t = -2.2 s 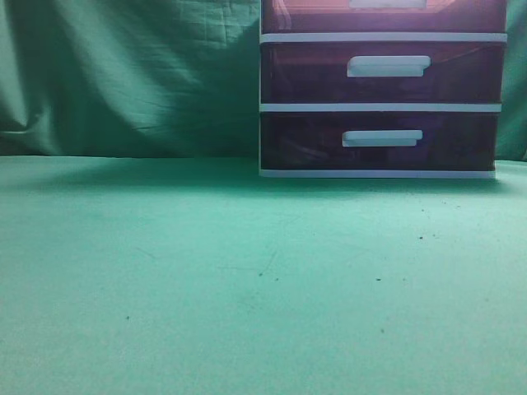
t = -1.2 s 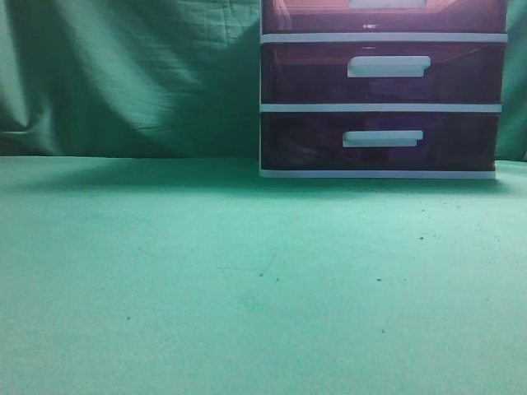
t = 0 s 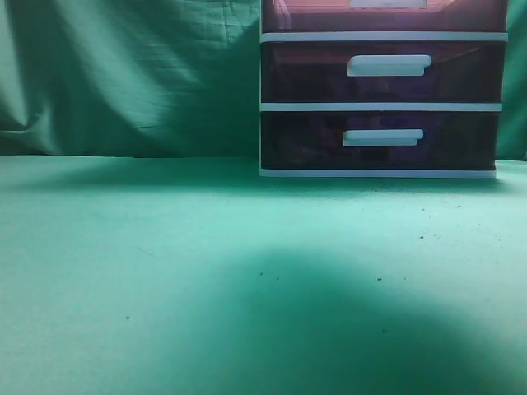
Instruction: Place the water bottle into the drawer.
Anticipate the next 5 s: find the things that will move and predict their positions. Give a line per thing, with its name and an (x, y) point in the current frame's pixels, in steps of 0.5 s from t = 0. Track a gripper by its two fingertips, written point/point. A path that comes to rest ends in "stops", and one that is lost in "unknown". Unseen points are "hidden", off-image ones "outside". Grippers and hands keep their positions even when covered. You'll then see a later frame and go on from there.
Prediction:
clear water bottle: hidden hidden hidden hidden hidden hidden hidden (395, 2) (393, 6) (380, 9) (350, 9)
black robot gripper: outside outside (389, 12)/(435, 38) (434, 22)/(449, 31) outside outside outside outside outside outside outside

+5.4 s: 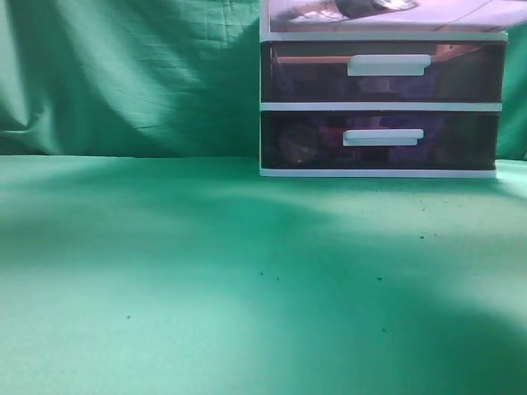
clear water bottle: (350, 8) (369, 17) (369, 18) hidden hidden hidden hidden hidden hidden hidden hidden

